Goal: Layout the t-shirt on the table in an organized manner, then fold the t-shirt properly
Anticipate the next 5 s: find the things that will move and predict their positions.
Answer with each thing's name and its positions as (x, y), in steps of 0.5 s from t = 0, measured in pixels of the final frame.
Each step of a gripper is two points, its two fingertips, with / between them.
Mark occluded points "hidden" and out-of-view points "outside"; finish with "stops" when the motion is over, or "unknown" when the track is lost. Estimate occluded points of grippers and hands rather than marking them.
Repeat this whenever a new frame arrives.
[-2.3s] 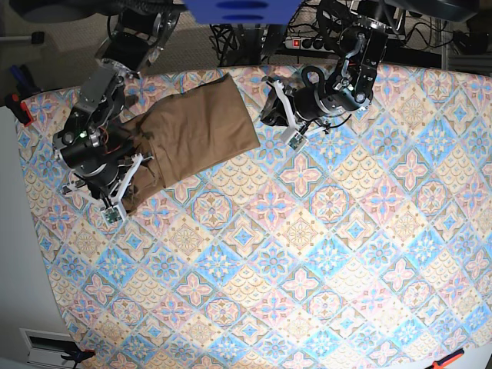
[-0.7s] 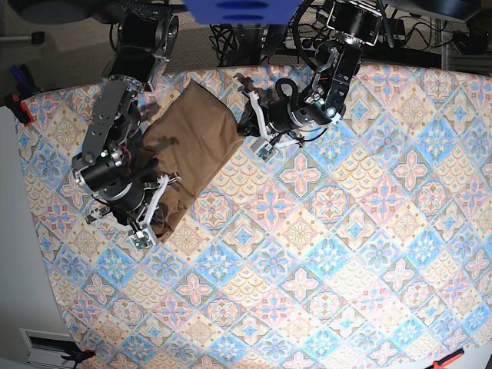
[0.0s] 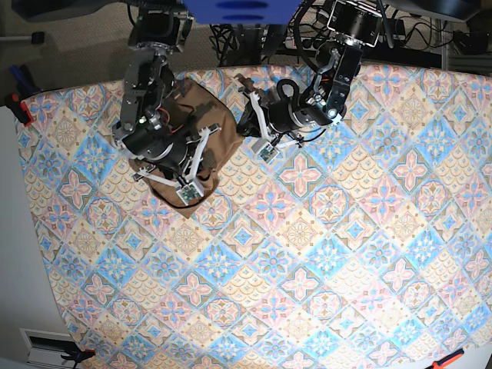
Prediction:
brown t-shirt: (188, 146) (189, 143) (190, 142) (194, 143) (197, 143) stops
robot's left gripper: (240, 138)/(239, 138) (239, 138)/(239, 138) (239, 137)/(239, 137) (239, 137)/(239, 137) (239, 134)/(238, 134) (246, 120)/(246, 119) (254, 100)/(254, 99) (254, 105)/(253, 104) (254, 105)/(253, 105) (250, 110)/(250, 109) (212, 148)/(211, 148)
robot's right gripper: (190, 157)/(189, 158) (209, 130)/(208, 131) (210, 117)/(208, 118) (233, 119)/(228, 122) (228, 127)/(224, 128) (227, 128)/(222, 130) (210, 134)/(206, 135) (228, 115)/(224, 116) (222, 111)/(217, 114) (205, 156)/(200, 159) (199, 160)/(195, 161)

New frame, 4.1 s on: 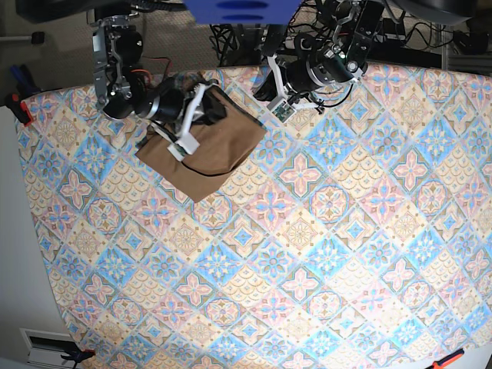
brown t-shirt: (201, 143) (200, 143) (199, 142) (198, 142) (198, 143) (199, 147) (200, 151) (203, 158) (203, 173) (199, 187) (191, 196)
robot's left gripper: (254, 105)/(253, 105) (239, 120)/(239, 120) (211, 148)/(211, 148) (199, 147)/(199, 147) (182, 153)/(182, 153) (165, 95)/(165, 94) (162, 92)/(162, 91) (208, 111)/(208, 110) (242, 152)/(241, 152) (238, 182)/(237, 182) (245, 220)/(245, 219)
robot's right gripper: (215, 105)/(211, 107) (206, 171)/(202, 173) (199, 155)/(195, 157) (195, 152)/(191, 154) (157, 170)/(153, 172) (137, 184)/(133, 186) (137, 184)/(133, 186) (138, 184)/(133, 186) (138, 182)/(133, 184) (140, 166)/(135, 167) (141, 160)/(136, 161)

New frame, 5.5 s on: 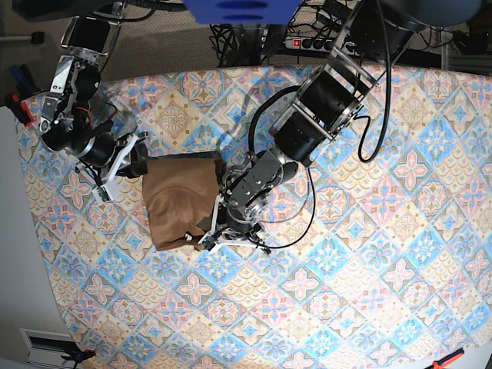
brown t-shirt: (183, 201) (174, 190) stops
robot's left gripper: (220, 235)/(220, 235) (228, 235)/(228, 235) (283, 201)/(283, 201) (283, 127)/(283, 127) (317, 74)/(317, 74) (322, 29)/(322, 29) (322, 12)/(321, 12) (328, 13)/(328, 12) (332, 34)/(332, 33) (338, 36)/(338, 36) unknown
robot's right gripper: (141, 160)/(136, 161) (126, 162)/(125, 162) (126, 165)/(126, 165) (106, 112)/(106, 112) (85, 93)/(85, 93) (73, 68)/(73, 68) (118, 25)/(118, 25) (146, 23)/(146, 23) (136, 23)/(136, 23) (142, 25)/(142, 25) unknown

